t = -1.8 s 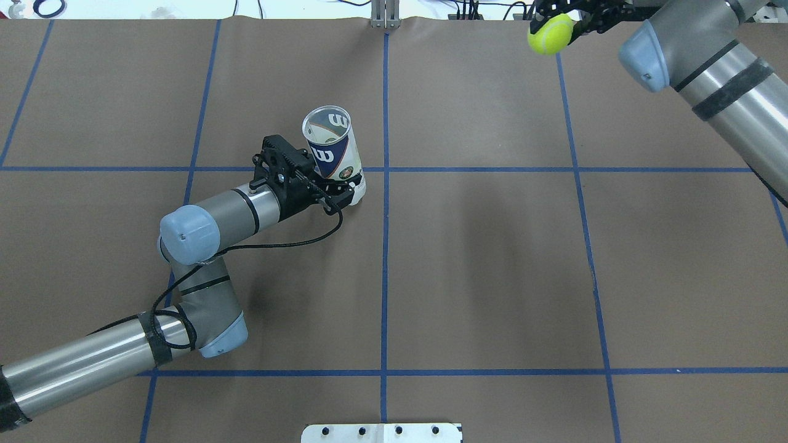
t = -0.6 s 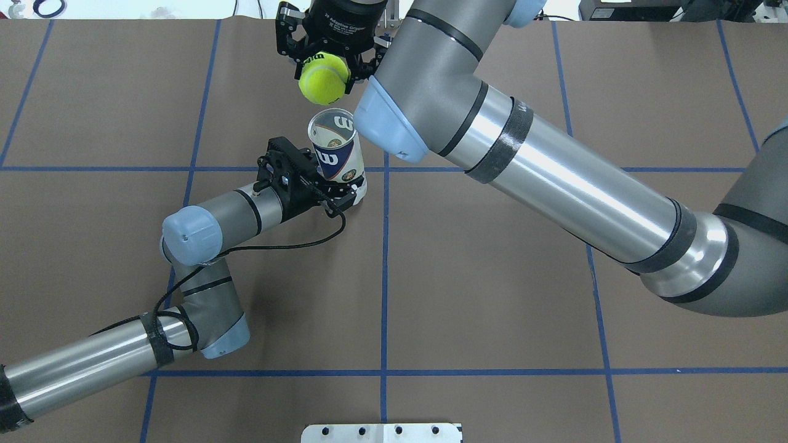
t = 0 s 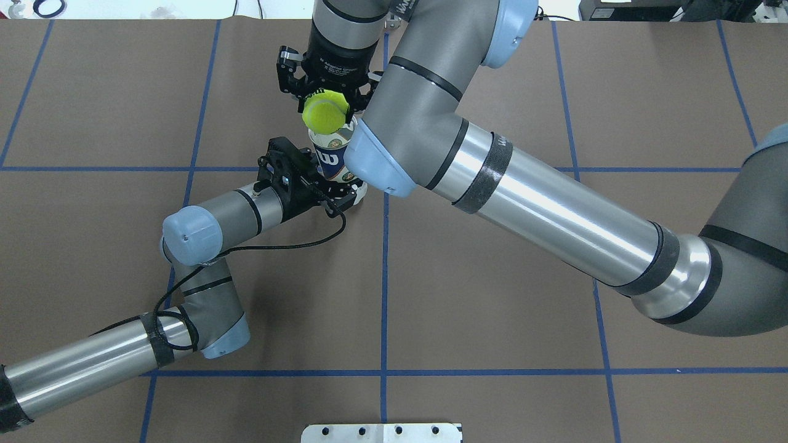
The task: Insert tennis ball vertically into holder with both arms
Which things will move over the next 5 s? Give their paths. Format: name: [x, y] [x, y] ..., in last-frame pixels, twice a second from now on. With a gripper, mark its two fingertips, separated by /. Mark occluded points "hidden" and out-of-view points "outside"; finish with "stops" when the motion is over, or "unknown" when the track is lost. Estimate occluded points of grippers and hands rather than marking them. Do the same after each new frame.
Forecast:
yellow tennis ball: [325, 112] [329, 121] [331, 127] [330, 127] [332, 128] [335, 145] [336, 155] stops
robot's right gripper: [305, 109]/[346, 118] [308, 117]/[348, 126] [303, 105]/[356, 117] [299, 95]/[355, 109] [325, 100]/[333, 102] [336, 123]/[336, 123] [327, 101]/[348, 106] [326, 57]/[384, 75] [334, 43]/[392, 62] [345, 34]/[403, 55] [352, 37]/[410, 57]

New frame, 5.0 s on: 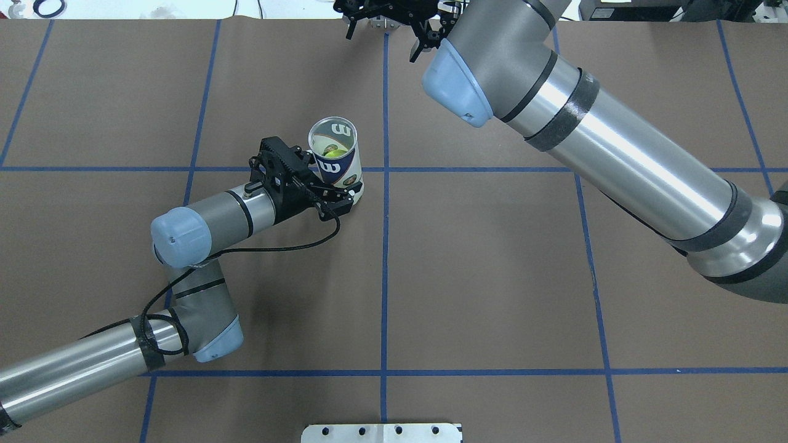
robot's left gripper: [328, 154]/[359, 185] [324, 156]/[354, 186] [315, 160]/[345, 190] [311, 177]/[340, 207] [299, 202]/[327, 236] [260, 234]/[283, 274] [212, 190]/[243, 226] [123, 150]/[162, 176] [29, 125]/[77, 141] outside outside
robot's right gripper: [352, 37]/[410, 57] [354, 38]/[411, 58] [354, 37]/[412, 57] [360, 34]/[418, 54] [375, 31]/[432, 51] [449, 41]/[503, 60] [562, 50]/[611, 64] [655, 88]/[701, 89] [740, 120]/[782, 113] outside outside

